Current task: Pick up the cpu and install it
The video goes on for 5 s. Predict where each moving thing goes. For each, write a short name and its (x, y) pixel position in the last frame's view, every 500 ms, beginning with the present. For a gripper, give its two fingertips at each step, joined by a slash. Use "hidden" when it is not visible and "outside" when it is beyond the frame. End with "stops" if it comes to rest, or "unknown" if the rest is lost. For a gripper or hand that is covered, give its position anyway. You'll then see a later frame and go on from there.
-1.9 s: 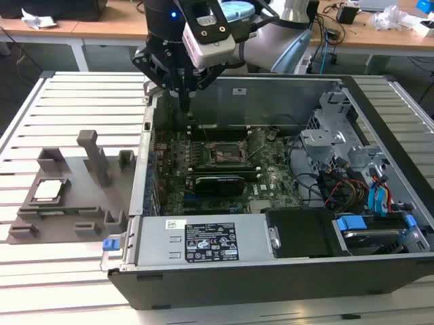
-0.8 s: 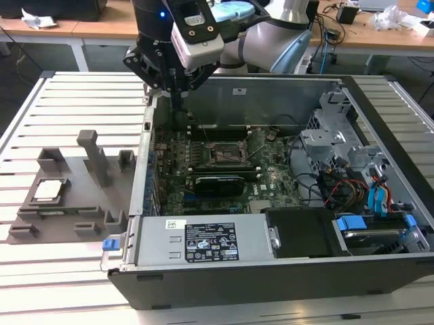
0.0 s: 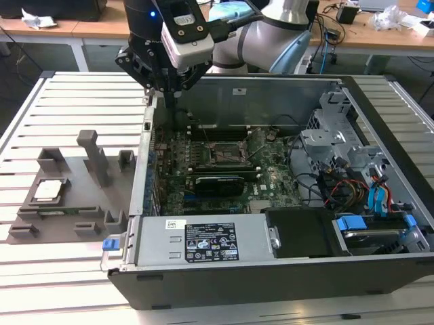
gripper: (172, 109)/(172, 109) (167, 109)/(167, 109) (162, 110)/(162, 110) (157, 110)/(157, 110) (151, 110)/(151, 110) (146, 110)/(146, 110) (139, 110)/(139, 110) (134, 110)/(133, 110) (128, 110)/(128, 110) (123, 110)/(122, 110) (118, 110)/(117, 110)

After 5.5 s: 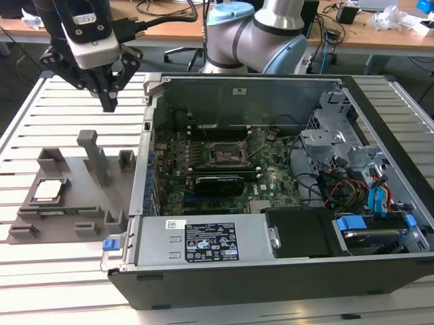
gripper: (113, 110)/(112, 110) (106, 110)/(105, 110) (99, 110)/(98, 110) (92, 111)/(92, 110) (85, 111)/(84, 111) (80, 111)/(80, 111) (74, 111)/(74, 111) (70, 111)/(69, 111) (65, 111)/(65, 111) (60, 112)/(59, 112) (55, 112)/(54, 112)

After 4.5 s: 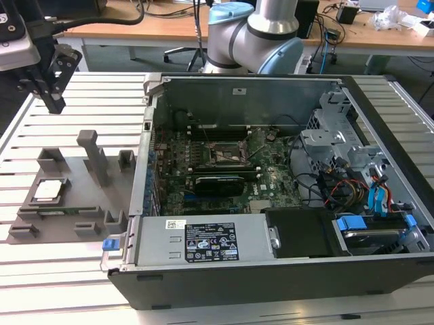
gripper: (60, 112)/(59, 112) (55, 112)/(54, 112) (50, 112)/(50, 112) (46, 112)/(46, 112) (41, 113)/(41, 113) (34, 113)/(33, 113) (28, 113)/(27, 113) (20, 114)/(20, 114) (15, 114)/(15, 114) (12, 114)/(12, 114) (8, 115)/(8, 115)

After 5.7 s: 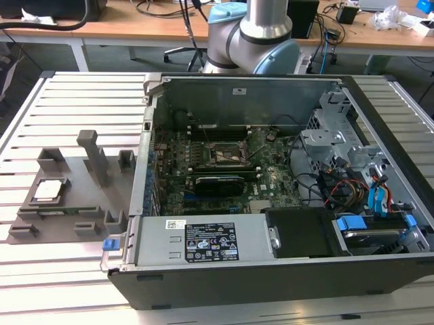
gripper: (3, 115)/(3, 115) (1, 115)/(0, 115) outside outside outside (7, 116)/outside (18, 113)/outside (17, 115)/outside (17, 116)/outside (18, 118)/outside (20, 122)/outside

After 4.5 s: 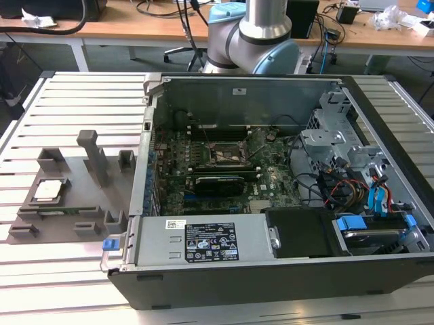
gripper: (18, 118)/outside (20, 122)/outside (23, 126)/outside (25, 127)/outside (25, 127)/outside (26, 128)/outside (26, 130)/outside (26, 131)/outside (27, 133)/outside stops

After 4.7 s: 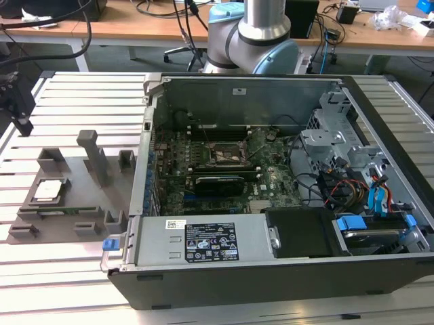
gripper: (28, 135)/outside (28, 136)/outside (29, 137)/outside (30, 138)/outside (30, 139)/outside (31, 141)/outside (31, 142)/outside (31, 142)/outside stops

